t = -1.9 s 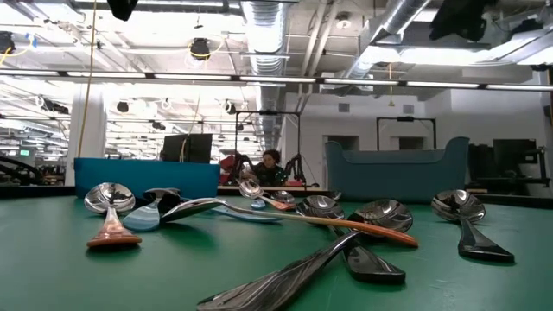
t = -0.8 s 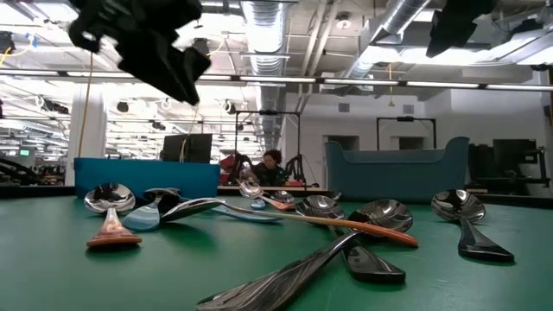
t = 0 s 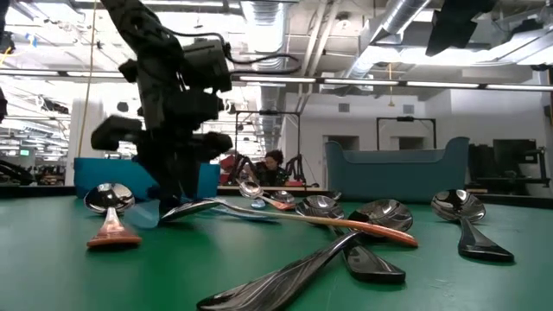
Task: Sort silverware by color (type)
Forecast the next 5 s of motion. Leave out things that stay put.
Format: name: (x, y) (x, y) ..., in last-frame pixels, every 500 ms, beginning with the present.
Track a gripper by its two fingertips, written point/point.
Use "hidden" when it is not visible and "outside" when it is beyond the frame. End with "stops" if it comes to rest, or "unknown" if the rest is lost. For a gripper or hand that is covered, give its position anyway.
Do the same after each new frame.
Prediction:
blue-handled spoon: (199, 202) (199, 200) (225, 127) (251, 53) (274, 2) (277, 2) (282, 2) (285, 3) (289, 6) (316, 16) (388, 29)
robot's left gripper: (189, 200)/(177, 201) (181, 213)/(180, 213) (228, 161)/(228, 161) (278, 29)/(278, 29) outside outside outside outside outside (301, 12)/(303, 4) (292, 35)/(294, 28)
robot's right gripper: (430, 46)/(428, 56) (430, 45)/(428, 55) (416, 34)/(415, 45) outside/(375, 4) outside outside outside outside outside outside (328, 3)/(328, 3)

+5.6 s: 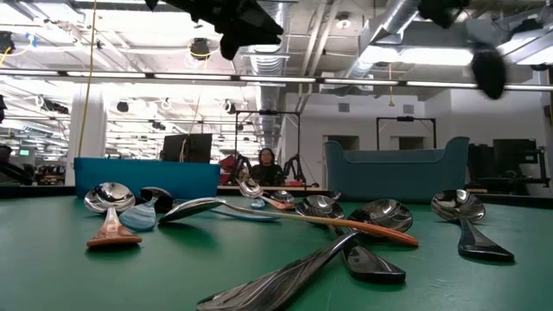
robot's left gripper: (278, 39)/(280, 32) (265, 38)/(267, 30) (261, 45)/(263, 39) (257, 52)/(259, 46) (254, 56)/(256, 51) (254, 57)/(256, 52) (254, 57)/(256, 52) (255, 54)/(256, 48) (253, 38)/(253, 28) (226, 4)/outside outside
robot's right gripper: (427, 10)/(426, 10) outside outside outside outside outside outside outside outside outside (401, 10)/(394, 24)

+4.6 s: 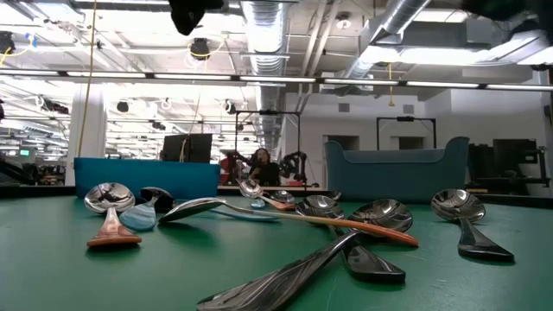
orange-handled spoon: (264, 197) (264, 197) (264, 197) (264, 197) (264, 197) (264, 198) (264, 198) (266, 186) (272, 121) (265, 37) (257, 3)
robot's left gripper: (219, 3)/outside outside outside outside outside outside (196, 1)/outside (197, 3)/outside (203, 8)/outside outside outside
robot's right gripper: outside/(551, 47) (378, 1)/(373, 16) (299, 20)/(302, 32) (270, 120)/(279, 126) (263, 171)/(276, 173) (265, 203)/(278, 201) (275, 210)/(281, 209) (278, 197)/(279, 197) (268, 122)/(269, 122) (259, 22)/(260, 23) outside

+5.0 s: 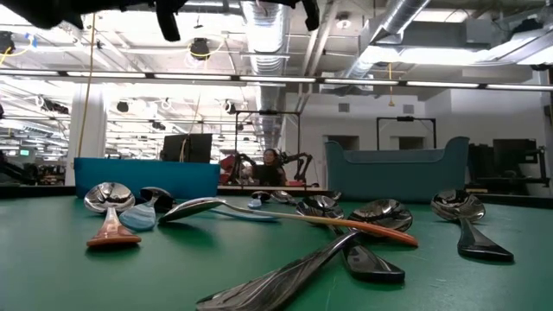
orange-handled spoon: (257, 3) (249, 4) (240, 5) (233, 7) (229, 10) (226, 14) (223, 22) (222, 36) (220, 50) (205, 70) (186, 109)
robot's left gripper: outside outside outside outside (225, 5)/outside outside outside (226, 18)/(226, 18) (226, 41)/(226, 41) (213, 62)/(213, 62) (197, 107)/(197, 107)
robot's right gripper: outside outside outside (228, 4)/(229, 5) (220, 10)/(221, 11) (218, 6)/(219, 8) (218, 5)/(220, 11) (221, 23)/(226, 32) (228, 20)/(237, 40) outside/(271, 14) outside

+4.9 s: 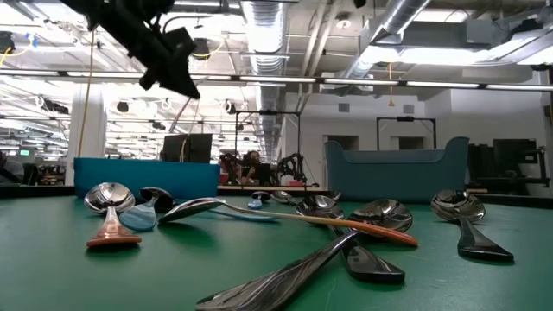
orange-handled spoon: (187, 103) (183, 132) (171, 142) (162, 158) (159, 163) hidden hidden hidden hidden hidden hidden
robot's left gripper: (198, 98)/(198, 98) (193, 129)/(193, 129) (177, 144)/(177, 144) (165, 160)/(165, 160) (162, 165)/(162, 165) (159, 180)/(162, 180) (171, 161)/(179, 158) (205, 89)/(209, 80) (205, 17)/(205, 2) outside outside
robot's right gripper: outside outside outside outside outside outside outside/(321, 2) (316, 76)/(327, 85) (306, 114)/(317, 122) (301, 78)/(301, 88) (422, 76)/(392, 93)

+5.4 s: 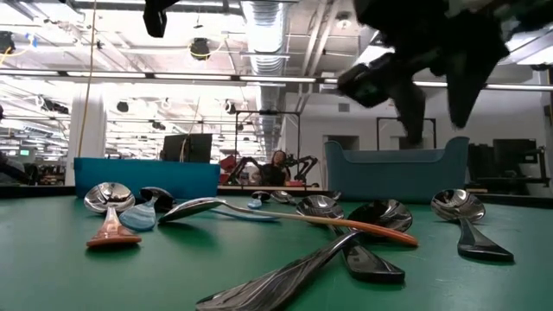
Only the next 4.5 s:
black-handled spoon: (469, 226) (469, 226) (469, 226) (469, 226) (469, 226) (469, 226) (429, 222) (439, 215) (479, 184) (402, 121)
orange-handled spoon: (289, 219) (289, 219) (289, 219) (289, 219) (289, 219) (289, 219) (266, 208) (260, 207) stops
grey marbled-handled spoon: (315, 259) (315, 259) (315, 259) (315, 259) (315, 259) (315, 259) (307, 256) (294, 233) (291, 229) (291, 229)
black-handled spoon: (348, 240) (348, 240) (348, 240) (348, 240) (348, 240) (348, 240) (348, 240) (323, 234) (318, 232) (318, 232)
robot's left gripper: outside outside outside (201, 3)/outside (201, 8)/outside stops
robot's right gripper: (456, 130)/(415, 143) (467, 163)/(422, 169) (470, 162)/(423, 167) (469, 184)/(421, 187) (486, 221)/(439, 215) (472, 233)/(429, 225) (446, 228)/(436, 226) (453, 225)/(451, 225) (489, 187)/(488, 187) (390, 119)/(390, 120)

